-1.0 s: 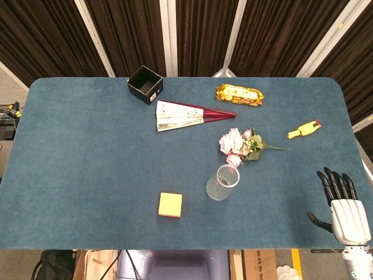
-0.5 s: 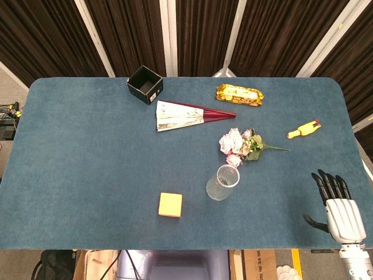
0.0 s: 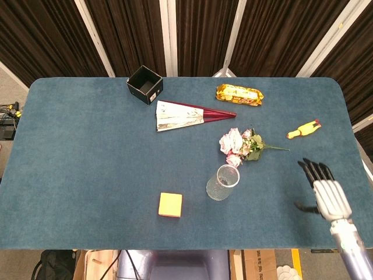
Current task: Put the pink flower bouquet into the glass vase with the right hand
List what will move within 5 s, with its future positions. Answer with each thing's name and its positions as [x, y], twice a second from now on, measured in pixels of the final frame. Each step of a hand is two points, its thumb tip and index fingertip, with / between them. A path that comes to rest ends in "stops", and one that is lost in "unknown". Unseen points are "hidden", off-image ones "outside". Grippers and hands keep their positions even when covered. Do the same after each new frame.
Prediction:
pink flower bouquet: [244, 146] [244, 146] [244, 146] [244, 146] [244, 148] [242, 144] [251, 112] [261, 97] [262, 104] [250, 117] [243, 127]
right robot hand: [294, 204]/[298, 162] [274, 173]/[276, 134] [248, 159]/[248, 123] [243, 158]/[240, 125] [242, 157]/[239, 133] [239, 154]/[241, 129] [247, 125]/[252, 106] [257, 116]/[263, 97] [256, 128]/[262, 107] [244, 140]/[251, 119] [239, 146]/[245, 127]

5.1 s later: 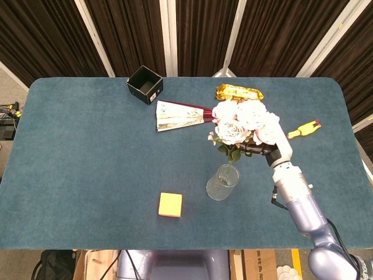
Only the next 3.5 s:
pink flower bouquet: [242, 128] [245, 140] [241, 150] [233, 160] [223, 174] stops
right robot hand: [238, 147]/[244, 128] [241, 157]/[245, 139] [239, 166]/[242, 148] [234, 177]/[236, 153] [245, 189]/[240, 141] [285, 200]/[291, 153] [311, 217]/[320, 174] [312, 223]/[313, 183]

